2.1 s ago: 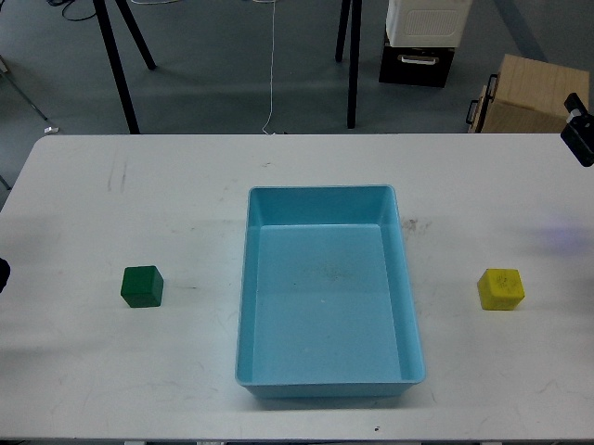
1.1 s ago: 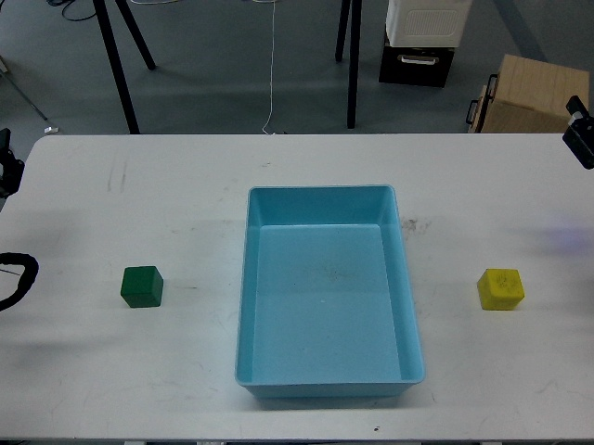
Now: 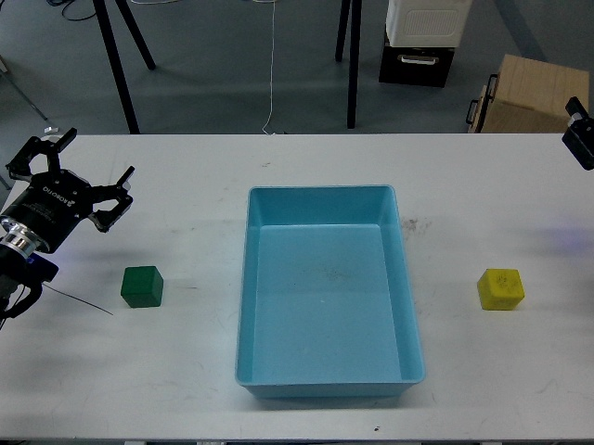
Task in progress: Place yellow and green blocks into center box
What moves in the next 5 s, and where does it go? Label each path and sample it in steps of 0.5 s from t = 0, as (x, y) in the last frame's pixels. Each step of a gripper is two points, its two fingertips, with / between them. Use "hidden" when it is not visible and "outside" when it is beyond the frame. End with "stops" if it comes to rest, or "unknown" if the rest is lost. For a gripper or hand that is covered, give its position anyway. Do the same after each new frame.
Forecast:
robot's left gripper: (81, 134)/(134, 169) (57, 115)/(118, 138) outside/(66, 129) (7, 122)/(74, 134) (7, 122)/(73, 135) (7, 129)/(73, 145) (9, 131)/(74, 148) (9, 136)/(74, 154) (9, 146)/(73, 166) (9, 147)/(72, 167) (4, 146)/(68, 166)
robot's right gripper: outside/(575, 100) outside/(575, 100) outside/(576, 107) outside/(578, 111) outside/(589, 122) outside outside outside (493, 180)/(537, 191) (502, 224)/(548, 235) (493, 255)/(539, 266)

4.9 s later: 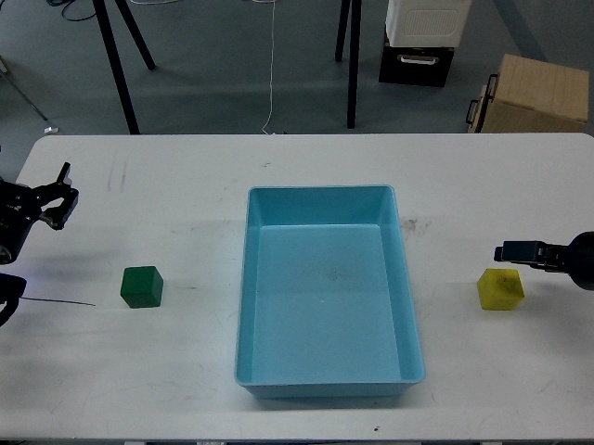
yellow block: (501, 289) (501, 289) (501, 289) (501, 289) (496, 281) (487, 230) (461, 163) (352, 240) (325, 267) (315, 284) (315, 285)
robot's left gripper: (5, 147)/(69, 166) (2, 146)/(66, 166) (1, 145)/(66, 166) (2, 146)/(67, 167) (3, 146)/(67, 167) (4, 147)/(67, 168) (3, 148)/(66, 169) outside/(62, 176) outside/(60, 174) outside/(59, 173) outside/(51, 180)
robot's right gripper: (500, 249)/(546, 260) (483, 265)/(528, 276) (479, 274)/(524, 287) (471, 279)/(515, 292) (477, 285)/(499, 292) (471, 270)/(480, 273) (434, 160)/(440, 165) (326, 246)/(333, 247) (311, 248)/(354, 253) (317, 209)/(360, 219) outside

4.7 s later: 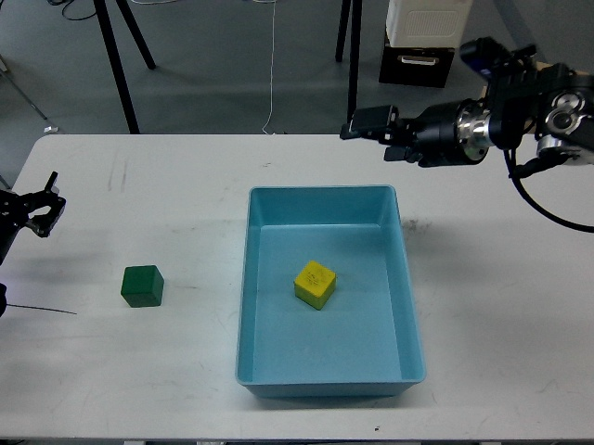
robot's left gripper: outside/(56, 175) outside/(49, 180) outside/(50, 178) outside/(54, 185) outside/(53, 186) outside/(53, 186) outside/(50, 187) outside outside outside (64, 282)/(13, 267)
robot's right gripper: (343, 133)/(383, 155) outside outside outside outside/(558, 166) outside/(562, 160) outside/(547, 134) (591, 145)/(537, 149) outside/(540, 159) outside/(549, 158) outside/(555, 158)

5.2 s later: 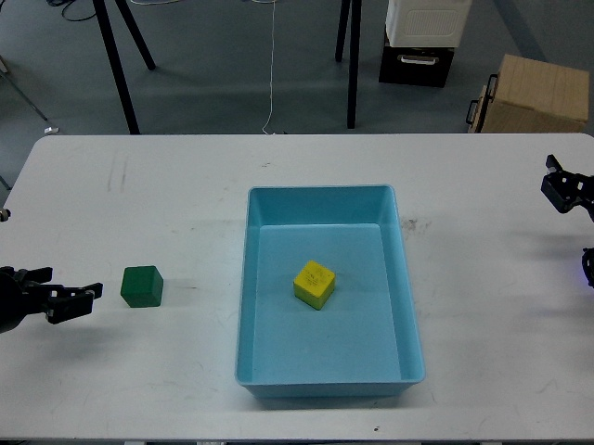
green block: (142, 286) (142, 286) (142, 286) (142, 286) (142, 286) (141, 286) (134, 284) (128, 283) stops
robot's left gripper: (91, 282)/(43, 268) (127, 282)/(82, 273) (139, 277)/(95, 269) (151, 277)/(109, 268) (149, 280)/(106, 272) (148, 282)/(105, 272) (146, 281)/(103, 271) (144, 282)/(101, 271) (141, 280)/(99, 271) (137, 281)/(109, 274) (128, 279)/(112, 274)
robot's right gripper: outside/(553, 159) outside/(550, 159) outside/(551, 156) outside/(559, 157) outside/(563, 156) outside/(567, 154) outside/(568, 155) outside/(568, 154) outside/(575, 152) stops

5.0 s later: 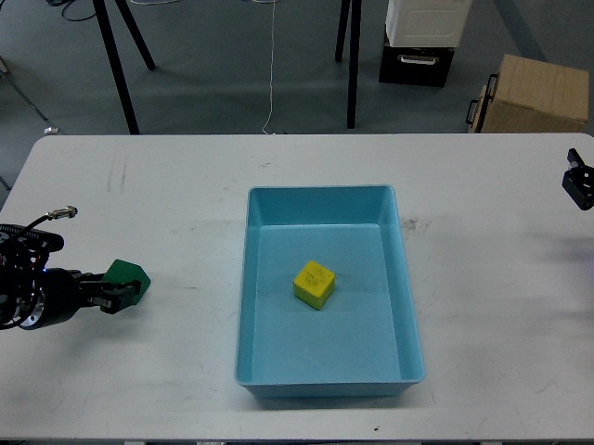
green block: (126, 282) (191, 182) (283, 181) (326, 216) (375, 346) (380, 366) stops
robot's left gripper: (127, 277)/(111, 273) (167, 167)/(156, 166) (271, 172)/(260, 169) (328, 217)/(313, 209) (332, 217)/(300, 204) (300, 123)/(268, 120) outside outside/(60, 51) (47, 34)/(89, 83) (49, 38)/(90, 87) (46, 75)/(105, 106)
robot's right gripper: outside/(575, 153) outside/(570, 156) outside/(568, 159) outside/(568, 159) outside/(567, 158) outside/(567, 157) outside/(563, 151) outside/(558, 148) outside/(560, 147) outside/(560, 148) outside/(560, 132)

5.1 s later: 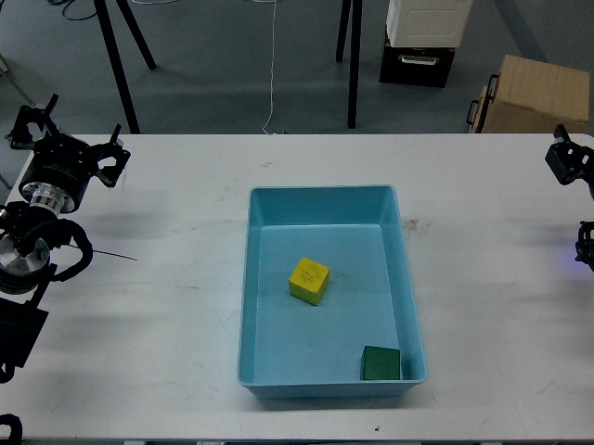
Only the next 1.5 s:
robot's left gripper: (60, 98)/(117, 125) (95, 139)/(147, 155) (101, 148)/(152, 155) (89, 147)/(140, 153)
robot's right gripper: outside/(561, 129) (575, 138)/(522, 140) (556, 146)/(504, 153) (565, 154)/(512, 160)

